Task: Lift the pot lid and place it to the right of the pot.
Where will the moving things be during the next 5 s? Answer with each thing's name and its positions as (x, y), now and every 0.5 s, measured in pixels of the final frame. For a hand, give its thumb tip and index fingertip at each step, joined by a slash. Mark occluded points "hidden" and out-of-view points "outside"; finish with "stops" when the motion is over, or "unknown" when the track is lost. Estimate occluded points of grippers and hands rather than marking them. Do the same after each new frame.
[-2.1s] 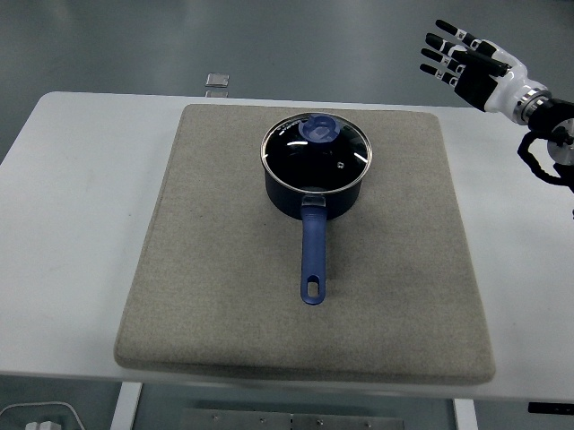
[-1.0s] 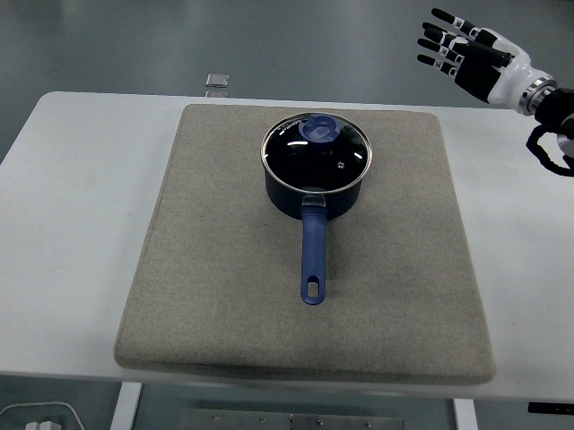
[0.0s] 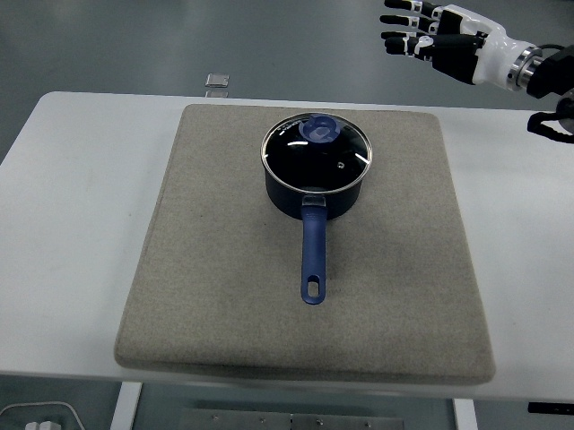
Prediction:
black and white robot hand: (386, 45)/(385, 3) (360, 67)/(344, 8) (349, 97)/(317, 37) (342, 128)/(298, 84) (343, 140)/(297, 99) (338, 144)/(295, 107) (336, 147)/(296, 117) (331, 150)/(290, 123) (330, 150)/(295, 126) stops

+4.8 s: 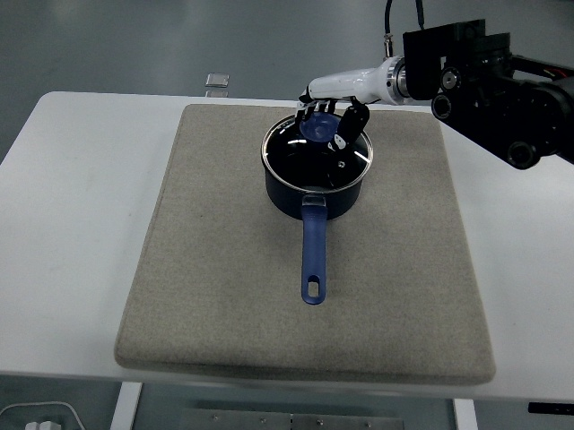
glass pot lid with blue knob: (317, 151) (317, 151) (317, 151) (317, 151) (318, 146) (345, 130) (388, 117) (419, 125) (422, 141) (418, 155) (415, 164)
black and white robot hand: (331, 149)/(297, 125) (331, 149)/(292, 122) (333, 150)/(293, 123) (332, 149)/(296, 124) (335, 142)/(299, 118) (359, 125)/(329, 101) (400, 113)/(374, 88) (429, 122)/(407, 96) (431, 139)/(412, 113) (426, 153)/(408, 125) (428, 162)/(403, 121)

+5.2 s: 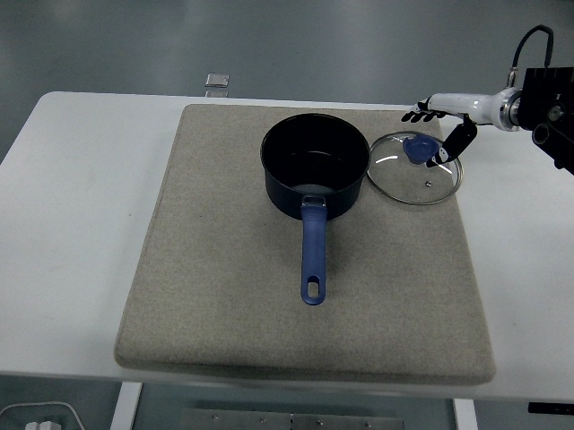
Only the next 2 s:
black and white robot hand: (429, 165)/(402, 120) (398, 136)/(381, 85) (394, 72)/(396, 25) (396, 54)/(406, 21) (396, 50)/(407, 24)

